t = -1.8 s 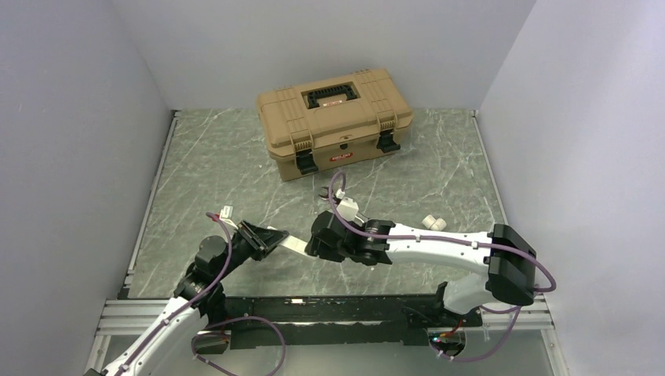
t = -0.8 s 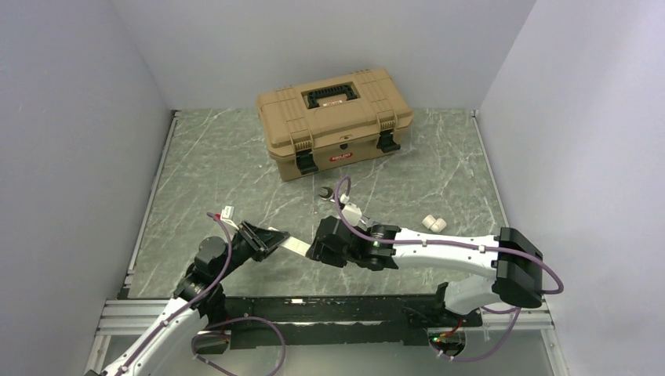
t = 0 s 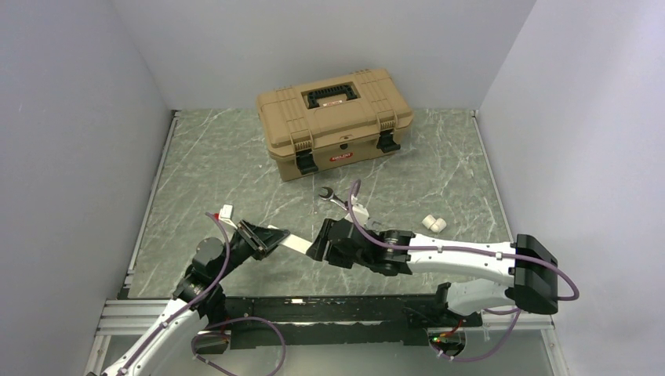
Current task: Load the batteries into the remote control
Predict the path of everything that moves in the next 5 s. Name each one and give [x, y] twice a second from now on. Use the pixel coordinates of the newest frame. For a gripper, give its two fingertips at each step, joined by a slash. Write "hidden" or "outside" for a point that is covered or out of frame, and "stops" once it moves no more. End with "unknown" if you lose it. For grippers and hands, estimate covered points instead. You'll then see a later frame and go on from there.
white remote control: [295, 242] [296, 242] [296, 241] [296, 241] [296, 240] [295, 240] [295, 240] [295, 240] [300, 244] [305, 248] [308, 251]
robot's left gripper: [287, 233]/[288, 231] [287, 231]/[287, 229] [287, 230]/[287, 228] [287, 230]/[287, 228] [287, 230]/[287, 227] [287, 229]/[286, 227] [287, 229]/[286, 227] [286, 229]/[286, 227] [288, 236]/[288, 229] [295, 245]/[295, 241] [296, 248]/[296, 247]
robot's right gripper: [308, 252]/[325, 257] [313, 246]/[331, 250] [316, 244]/[331, 248] [310, 248]/[322, 251] [309, 249]/[319, 251] [308, 247]/[316, 250] [307, 244]/[313, 246] [306, 244]/[310, 246] [315, 245]/[318, 245] [327, 251]/[330, 251] [326, 248]/[328, 247]

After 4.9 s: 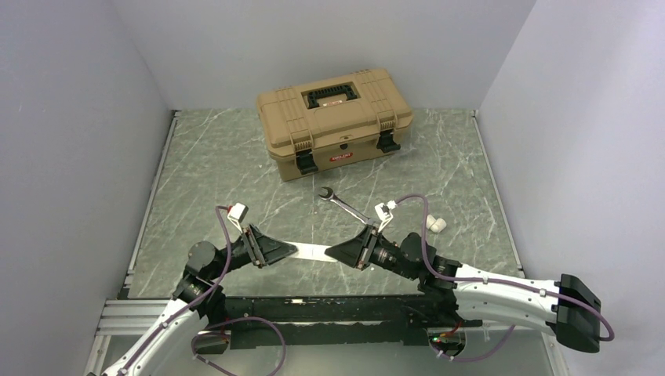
robot's right gripper: [326, 249]/[328, 249] [325, 244]/[327, 244] [324, 245]/[328, 245] [325, 245]/[333, 243] [326, 246]/[334, 244] [322, 248]/[332, 247] [326, 248]/[331, 248] [332, 252]/[335, 251] [330, 253]/[340, 253] [331, 253]/[343, 253] [331, 254]/[337, 254]

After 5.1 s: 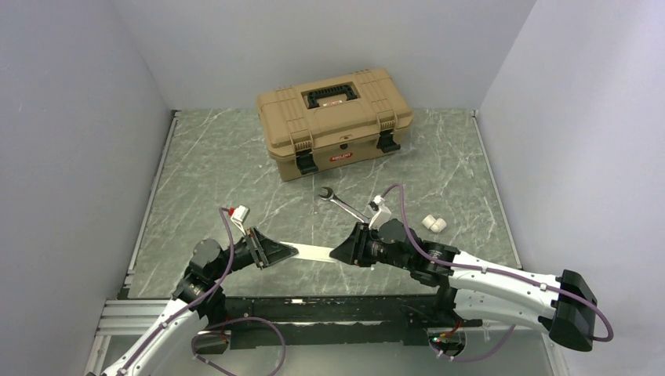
robot's right gripper: [331, 253]/[337, 254] [332, 253]/[336, 254] [325, 252]/[337, 253] [319, 250]/[335, 252] [313, 249]/[332, 251] [316, 250]/[331, 251] [317, 250]/[331, 251] [315, 250]/[331, 251] [312, 246]/[330, 247] stops

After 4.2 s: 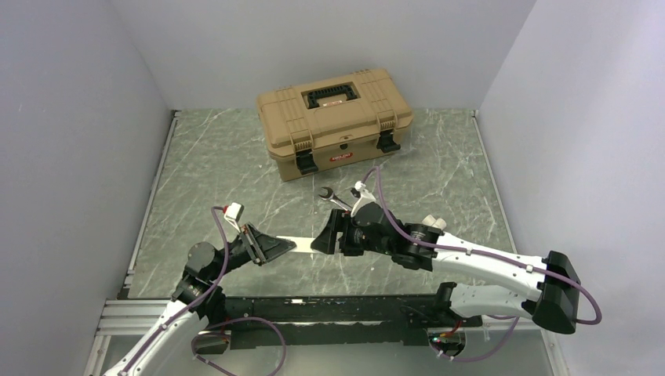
robot's right gripper: [312, 244]/[331, 245] [312, 243]/[333, 243] [314, 237]/[337, 237] [333, 238]/[356, 240] [338, 243]/[350, 244] [334, 246]/[342, 246] [333, 249]/[341, 249] stops

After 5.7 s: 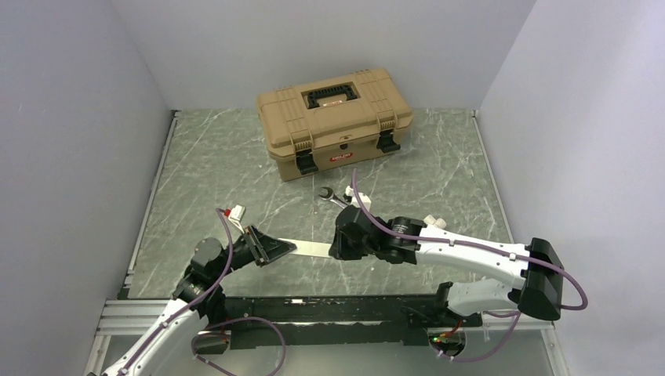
robot's right gripper: [330, 252]/[333, 252] [322, 252]/[335, 251] [335, 246]/[353, 247] [335, 253]/[343, 253] [325, 251]/[343, 251] [319, 249]/[338, 249] [320, 248]/[333, 248] [323, 248]/[334, 249] [319, 249]/[339, 250] [316, 248]/[338, 249] [313, 247]/[332, 248]

